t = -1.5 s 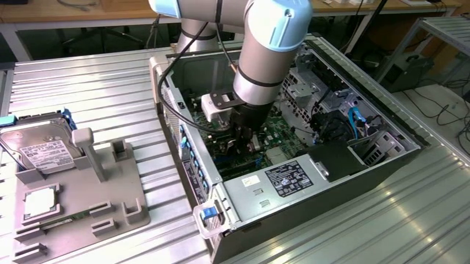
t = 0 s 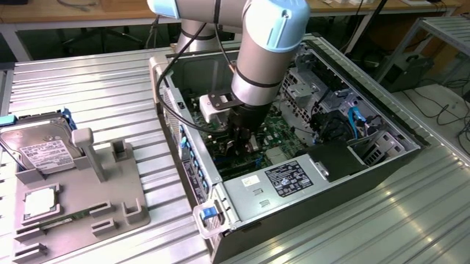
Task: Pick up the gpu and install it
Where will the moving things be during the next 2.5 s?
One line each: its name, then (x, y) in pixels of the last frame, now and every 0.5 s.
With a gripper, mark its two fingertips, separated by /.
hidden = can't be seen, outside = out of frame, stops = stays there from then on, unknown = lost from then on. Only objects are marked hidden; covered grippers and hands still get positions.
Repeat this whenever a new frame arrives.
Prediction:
gripper: (232, 147)/(236, 157) (233, 141)/(238, 150) (235, 134)/(240, 144) (236, 130)/(241, 140) (238, 134)/(239, 136) (238, 135)/(238, 135)

